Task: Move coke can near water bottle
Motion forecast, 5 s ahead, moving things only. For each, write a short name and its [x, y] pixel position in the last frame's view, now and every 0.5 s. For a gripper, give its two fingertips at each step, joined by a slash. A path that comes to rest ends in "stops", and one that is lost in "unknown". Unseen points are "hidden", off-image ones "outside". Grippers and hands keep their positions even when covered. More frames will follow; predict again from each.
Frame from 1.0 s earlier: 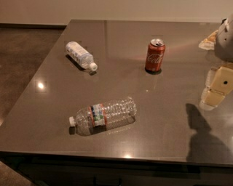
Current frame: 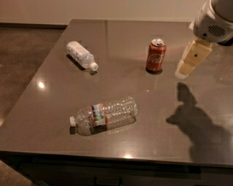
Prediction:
red coke can: [155, 56] [155, 56] [155, 56] [155, 55] [154, 55] [154, 54] [152, 53] [144, 56] [136, 61] [132, 66] [131, 72]
robot gripper: [180, 76]/[190, 27] [172, 57]/[188, 22] [163, 55]/[178, 29] [154, 58]/[168, 36] [152, 57]/[162, 40] [149, 57]/[156, 44] [146, 56]/[152, 44] [140, 60]/[145, 48] [133, 66]/[137, 52] [129, 72]/[133, 56] [128, 78]/[132, 60]

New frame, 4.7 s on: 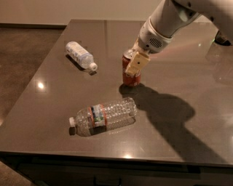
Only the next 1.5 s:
red coke can: [131, 68] [131, 73] [132, 77] [133, 78]
robot gripper: [129, 74]/[133, 57] [128, 80]/[132, 61] [129, 83]/[133, 65] [130, 84]/[134, 65]

